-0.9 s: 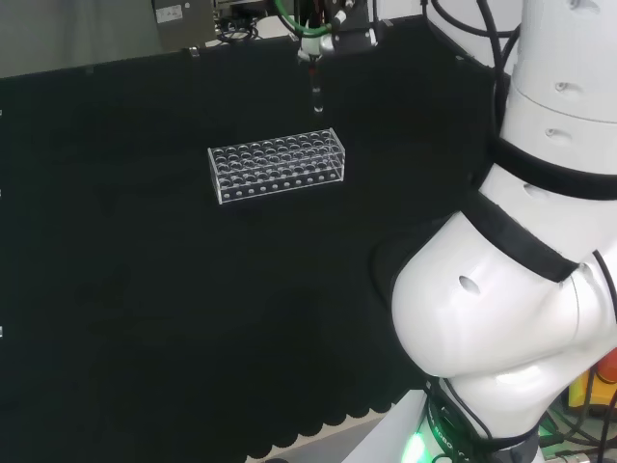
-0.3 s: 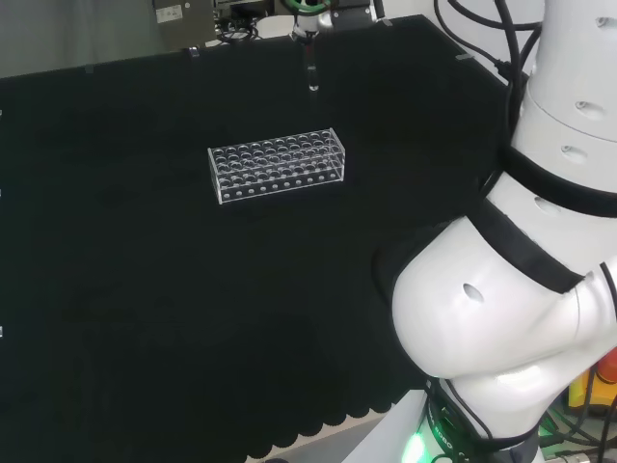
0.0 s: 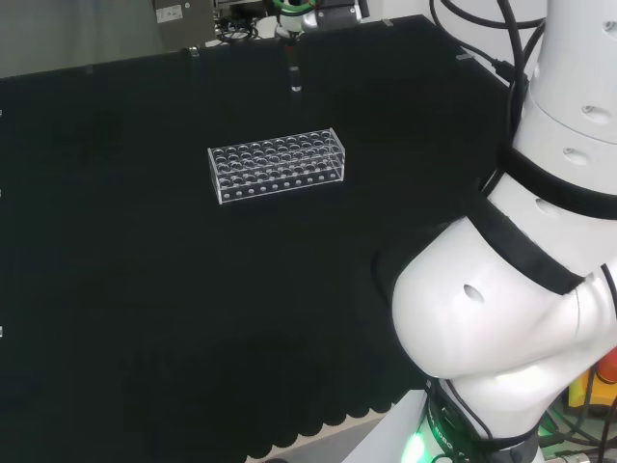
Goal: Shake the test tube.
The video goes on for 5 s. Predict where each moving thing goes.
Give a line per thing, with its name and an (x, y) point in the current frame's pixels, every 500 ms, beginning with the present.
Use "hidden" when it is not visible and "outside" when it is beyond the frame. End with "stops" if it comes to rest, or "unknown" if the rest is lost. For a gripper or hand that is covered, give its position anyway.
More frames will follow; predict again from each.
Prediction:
clear test tube: (293, 66) (257, 71) (237, 70) (298, 67) (363, 65) (351, 65) (286, 71) (252, 72) (305, 68) (369, 64) (380, 63)
robot's hand: (282, 25) (246, 28) (228, 26) (288, 27) (356, 28) (346, 27) (280, 29) (235, 27) (282, 29) (362, 28) (375, 29)

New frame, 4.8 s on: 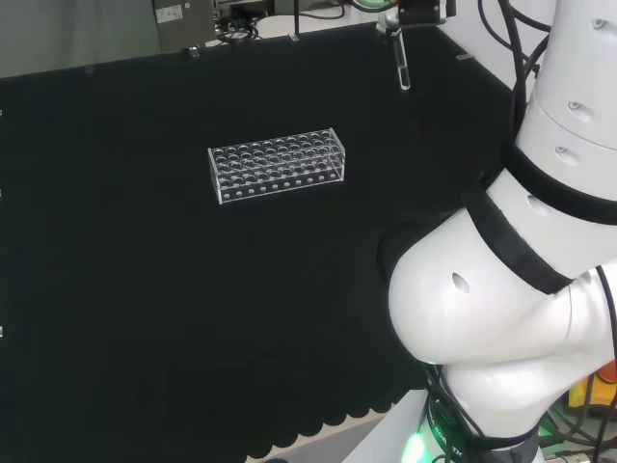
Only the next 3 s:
clear test tube: (401, 61) (349, 65) (298, 70) (266, 72) (316, 64) (367, 52) (386, 54)
robot's hand: (385, 26) (344, 31) (287, 31) (249, 29) (303, 26) (360, 14) (364, 19)

